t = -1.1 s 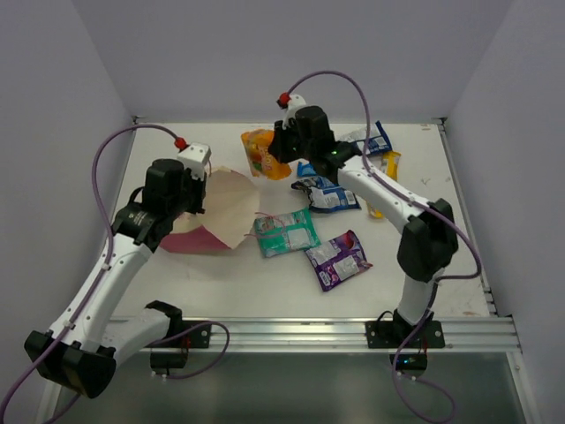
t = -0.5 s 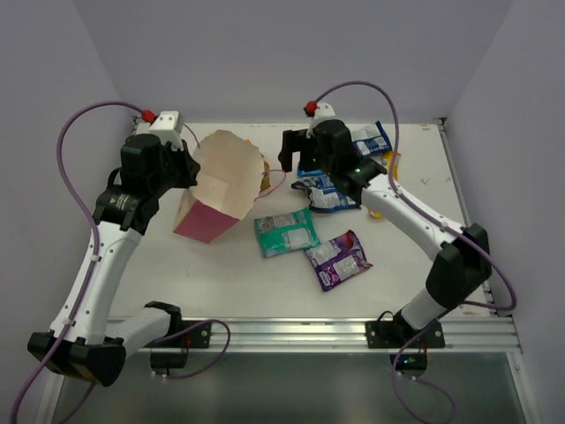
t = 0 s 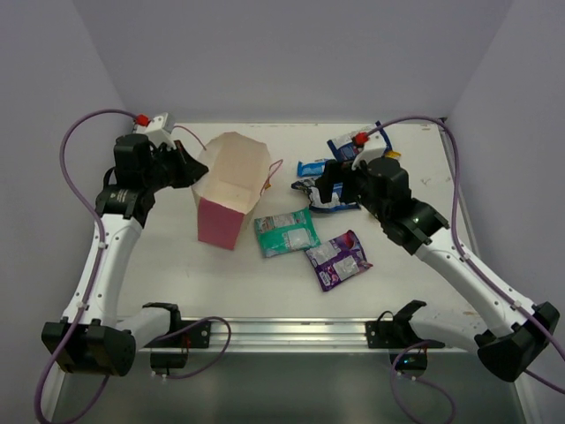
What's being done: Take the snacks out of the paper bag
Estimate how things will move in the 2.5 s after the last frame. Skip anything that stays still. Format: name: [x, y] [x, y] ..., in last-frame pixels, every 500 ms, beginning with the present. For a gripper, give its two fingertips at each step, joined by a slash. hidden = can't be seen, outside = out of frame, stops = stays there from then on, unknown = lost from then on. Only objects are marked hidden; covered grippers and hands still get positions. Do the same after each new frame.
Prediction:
pink paper bag: [231, 189] [217, 197] [208, 199] stops
robot's left gripper: [206, 169]/[206, 169] [192, 182]/[193, 182] [162, 194]/[185, 187] [138, 174]/[173, 165] [75, 148]/[123, 138] [77, 157]/[126, 148]
robot's right gripper: [317, 180]/[349, 174] [335, 188]/[368, 181] [345, 189]/[379, 183] [358, 183]/[394, 176] [477, 174]/[523, 182] [528, 200]/outside

